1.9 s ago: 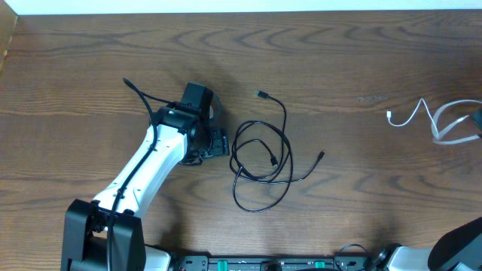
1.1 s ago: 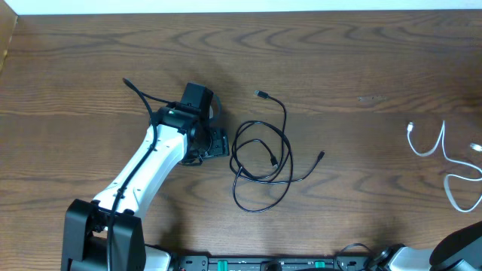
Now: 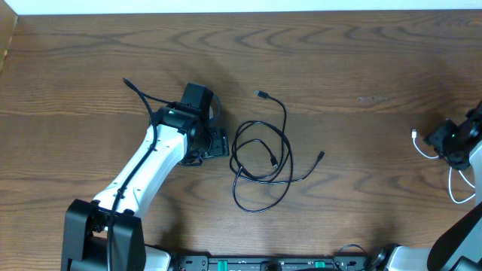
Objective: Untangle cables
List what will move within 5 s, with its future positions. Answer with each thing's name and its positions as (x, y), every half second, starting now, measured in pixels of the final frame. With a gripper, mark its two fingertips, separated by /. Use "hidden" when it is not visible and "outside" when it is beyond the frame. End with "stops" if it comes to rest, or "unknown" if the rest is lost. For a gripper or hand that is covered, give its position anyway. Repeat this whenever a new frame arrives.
white cable: (450, 163) (450, 163) (456, 157) (468, 151) (471, 154) (473, 156) stops
long black cable: (270, 158) (270, 158) (270, 158) (270, 158) (270, 158) (270, 158) (270, 158) (277, 154) (311, 131) (337, 114) (329, 120)
black USB cable: (261, 154) (261, 154) (261, 154) (261, 154) (261, 154) (261, 154) (261, 154) (267, 150) (299, 129) (318, 119) (292, 142)
robot's left gripper: (201, 154)/(226, 150) (201, 154)/(226, 150) (201, 155)/(225, 151) (200, 156)/(225, 152) (200, 155)/(226, 151) (201, 154)/(226, 149) (201, 154)/(226, 149) (201, 154)/(226, 150) (201, 154)/(226, 150) (204, 152)/(229, 148) (250, 138)/(268, 137)
robot's right gripper: (431, 140)/(447, 155) (443, 137)/(454, 146) (458, 122)/(458, 122) outside (423, 122)/(430, 137) (324, 143)/(340, 147) (283, 156)/(297, 156) (267, 152)/(270, 152) (285, 103)/(285, 103) (323, 63)/(323, 63) (327, 46)/(327, 46)

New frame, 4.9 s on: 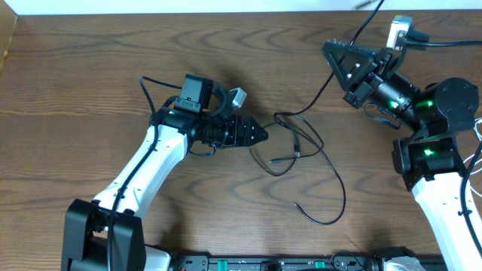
long black cable: (328, 120) (331, 117) (331, 120) (331, 120) (331, 120) (334, 139) (336, 158) (339, 177) (317, 161) (309, 154) (309, 154)
black USB cable: (288, 145) (307, 132) (305, 140) (306, 141) (307, 141) (303, 148) (298, 156) (294, 163) (279, 155) stops
robot's left gripper: (249, 138)/(267, 136) (251, 136)/(269, 135) (252, 136)/(270, 137) (268, 146)/(290, 152) (270, 153)/(291, 157) (261, 161)/(262, 161) (193, 156)/(194, 155) (181, 156)/(182, 155) (198, 154)/(199, 153) (214, 159)/(215, 158) (216, 159)/(217, 159)
robot's right gripper: (326, 47)/(326, 47) (343, 32)/(343, 32) (360, 23)/(360, 23) (365, 22)/(365, 22) (365, 22)/(365, 22) (337, 37)/(337, 37) (411, 101)/(411, 101) outside (387, 108)/(397, 111) (347, 135)/(362, 140) (329, 135)/(343, 135)

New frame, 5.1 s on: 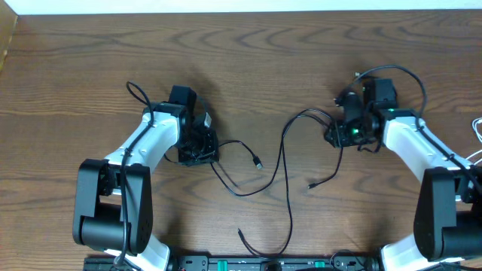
long black cable: (309, 154) (309, 154) (312, 162) (355, 118) (419, 91) (439, 107) (434, 125) (429, 135) stops
black USB cable: (276, 154) (276, 154) (276, 154) (310, 123) (325, 117) (313, 137) stops
robot's right gripper: (326, 136)/(338, 135) (327, 141)/(335, 139) (333, 146)/(333, 146) (399, 63)/(399, 63) outside outside outside outside (416, 91)/(432, 102) (362, 113)/(384, 111) (367, 124)/(376, 122)

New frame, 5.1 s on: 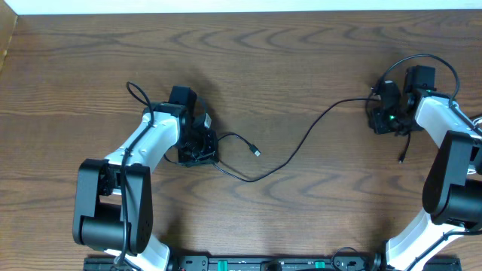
long black cable: (427, 134) (438, 150) (449, 165) (457, 178) stops
black USB cable: (313, 138) (313, 138) (313, 138) (313, 138) (318, 138) (319, 134) (313, 128) (305, 122) (304, 123) (302, 124) (308, 121)
robot's left gripper: (216, 160)/(217, 160) (216, 160)/(217, 160) (216, 161)/(217, 160) (216, 161)/(217, 160) (240, 153)/(241, 153) (264, 141)/(265, 141) (273, 133)/(274, 133) (271, 106)/(271, 106) (270, 103)/(270, 103) (269, 103)/(270, 103) (267, 106)/(268, 106)
robot's right gripper: (373, 125)/(377, 124) (387, 114)/(387, 114) outside (475, 120)/outside (369, 111)/(392, 123) (317, 133)/(340, 142) (299, 142)/(321, 151) (298, 135)/(318, 146) (270, 130)/(287, 147) (254, 133)/(265, 150) (258, 142)/(258, 142)

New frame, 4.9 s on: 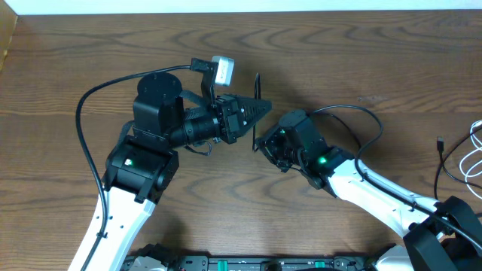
black USB cable: (301, 124) (336, 106) (371, 88) (404, 80) (431, 92) (404, 122) (402, 123) (402, 123) (402, 123) (402, 124) (430, 112)
robot's left gripper: (269, 104)/(270, 104) (228, 127)/(237, 127) (209, 133)/(225, 132) (208, 134)/(225, 132) (208, 134)/(224, 133) (208, 134)/(224, 133) (208, 135)/(224, 133) (208, 136)/(224, 134) stops
robot's right gripper: (258, 141)/(258, 142) (267, 141)/(267, 141) (341, 81)/(341, 81) (480, 22)/(480, 22) outside outside (412, 98)/(429, 107) (383, 118)/(401, 124) (376, 138)/(386, 142) (380, 145)/(380, 145) (480, 106)/(480, 106)

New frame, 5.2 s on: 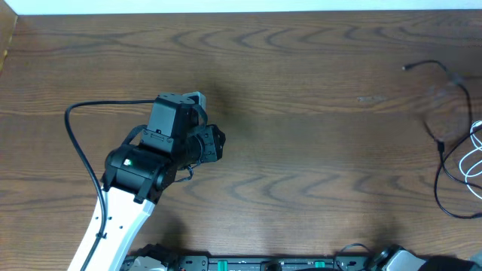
black USB cable: (448, 103) (447, 117) stops
robot's left gripper: (208, 138)/(224, 137) (208, 138)/(224, 137) (203, 135)/(221, 133) (190, 138)/(225, 136) (159, 166)/(196, 158) (158, 165)/(196, 159) (147, 177)/(186, 174) stops
robot's right gripper: outside outside outside (380, 95)/(403, 101) (330, 143)/(367, 142) (337, 161)/(377, 159) (350, 179)/(392, 177) (350, 185)/(392, 182) (374, 158)/(419, 161) (370, 154)/(415, 152) (364, 146)/(408, 143)

